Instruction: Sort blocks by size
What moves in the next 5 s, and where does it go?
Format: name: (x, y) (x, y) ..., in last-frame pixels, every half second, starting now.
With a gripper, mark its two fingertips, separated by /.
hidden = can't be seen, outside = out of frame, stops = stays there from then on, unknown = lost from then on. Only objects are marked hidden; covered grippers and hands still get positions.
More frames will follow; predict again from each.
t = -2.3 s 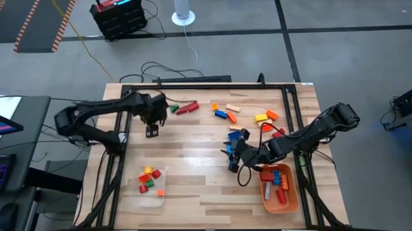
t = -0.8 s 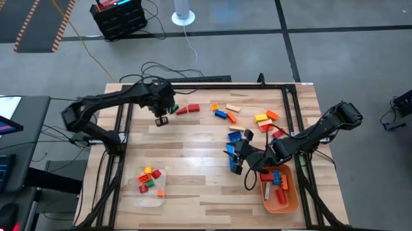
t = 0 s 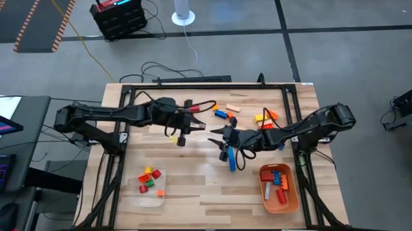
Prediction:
plain wooden rectangular block: (197, 126) (204, 131) (207, 133) hidden hidden hidden (273, 192) stops
small yellow-orange brick: hidden hidden hidden hidden hidden hidden hidden hidden (319, 3) (321, 13) (322, 13)
robot's left gripper: (205, 125)/(205, 128) (213, 130)/(212, 133) (215, 134)/(214, 136) (215, 133)/(214, 137) (198, 134)/(197, 143) (196, 139)/(195, 148) (197, 136)/(195, 144) (190, 136)/(189, 145) (186, 142)/(185, 149) (181, 128)/(183, 136) (179, 130)/(181, 138)
robot's right gripper: (208, 140)/(211, 132) (208, 140)/(210, 132) (207, 137)/(209, 129) (208, 136)/(209, 133) (243, 167)/(244, 163) (277, 187)/(280, 183) (264, 177)/(267, 170) (241, 148)/(245, 142) (234, 155)/(239, 146) (232, 166)/(239, 158) (229, 166)/(235, 158)

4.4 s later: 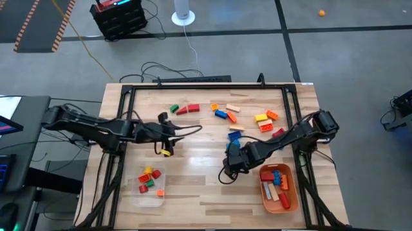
light blue long brick: hidden hidden hidden (248, 168) hidden hidden (275, 203) stops
robot's left gripper: (183, 129)/(184, 137) (179, 130)/(181, 138) (179, 130)/(180, 138) (177, 131)/(179, 139) (177, 131)/(179, 139) (178, 131)/(180, 138) (182, 134)/(183, 142) (185, 136)/(185, 144) (189, 137)/(189, 145) (186, 138)/(186, 146) (181, 135)/(182, 143)
robot's right gripper: (232, 167)/(238, 158) (229, 166)/(236, 158) (229, 164)/(235, 156) (248, 170)/(254, 161) (282, 182)/(290, 173) (275, 180)/(281, 173) (277, 167)/(281, 162) (274, 143)/(280, 138) (274, 134)/(281, 129) (272, 135)/(278, 130) (274, 136)/(277, 134)

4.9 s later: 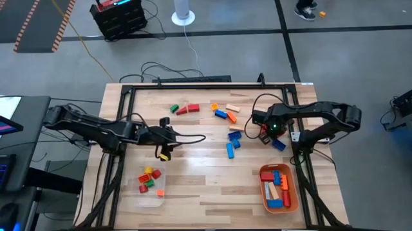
dark blue long brick: (279, 144) (279, 144) (279, 144) hidden hidden hidden hidden (277, 146) (275, 149) (273, 158) (272, 168)
robot's right gripper: (275, 137)/(279, 134) (275, 136)/(277, 135) (271, 171)/(271, 170) (277, 184)/(280, 180) (271, 155)/(276, 150) (273, 146)/(280, 140) (272, 146)/(279, 139) (270, 148)/(275, 142) (263, 141)/(267, 136) (261, 162)/(265, 157) (265, 176)/(270, 168)

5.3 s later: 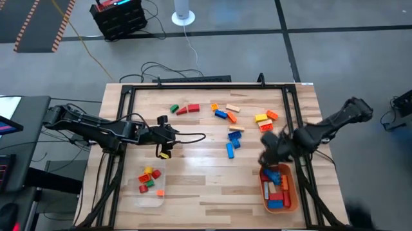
yellow long brick: (261, 117) hidden hidden (262, 118) (264, 119) hidden hidden (245, 187) (233, 192) (225, 197) (225, 197)
red-orange studded brick: (267, 128) hidden (267, 128) (268, 130) (271, 137) stops
robot's left gripper: (180, 133)/(180, 141) (178, 133)/(179, 141) (178, 133)/(178, 141) (177, 130)/(178, 137) (177, 129)/(178, 137) (177, 129)/(178, 137) (176, 129)/(177, 137) (176, 132)/(177, 140) (182, 145)/(181, 153) (198, 169)/(195, 178) (220, 183)/(217, 191)
robot's right gripper: (260, 156)/(266, 149) (253, 125)/(258, 118) (259, 125)/(260, 116) (260, 125)/(260, 117) (260, 122)/(260, 117) (244, 119)/(245, 113) (247, 150)/(248, 144) (265, 171)/(270, 163) (251, 165)/(256, 158) (245, 161)/(249, 153) (256, 158)/(261, 151)

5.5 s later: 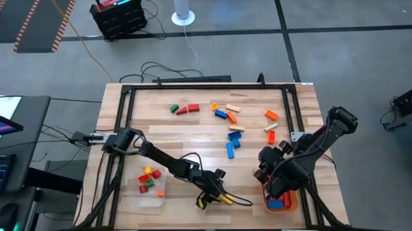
yellow long brick: (225, 198) (228, 195) (229, 189) (229, 189) hidden (229, 190) hidden hidden hidden hidden hidden
robot's left gripper: (226, 195)/(221, 202) (228, 186)/(225, 194) (225, 171)/(223, 179) (203, 151)/(202, 159) (193, 142)/(192, 150) (191, 139)/(191, 148) (189, 140)/(190, 148) stops
robot's right gripper: (259, 158)/(266, 151) (259, 158)/(265, 151) (251, 168)/(257, 161) (235, 190)/(237, 180) (231, 197)/(226, 185) (236, 192)/(227, 185) (234, 191)/(224, 186) (232, 190)/(225, 186) (237, 182)/(233, 177) (248, 178)/(245, 171) (281, 177)/(282, 168)

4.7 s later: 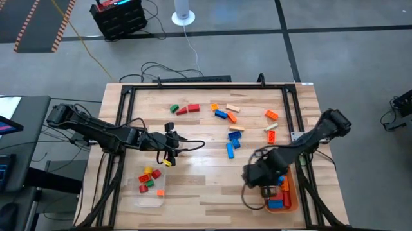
plain wooden rectangular block: (236, 128) (236, 128) (236, 128) hidden hidden (236, 128) hidden hidden hidden (272, 175) (272, 176)
robot's right gripper: (262, 181)/(260, 173) (280, 180)/(282, 169) (256, 146)/(260, 137) (237, 133)/(241, 126) (242, 133)/(244, 125) (242, 132)/(244, 124) (239, 133)/(240, 127) (248, 132)/(249, 129) (267, 170)/(269, 167) (282, 186)/(288, 178) (273, 147)/(282, 142)

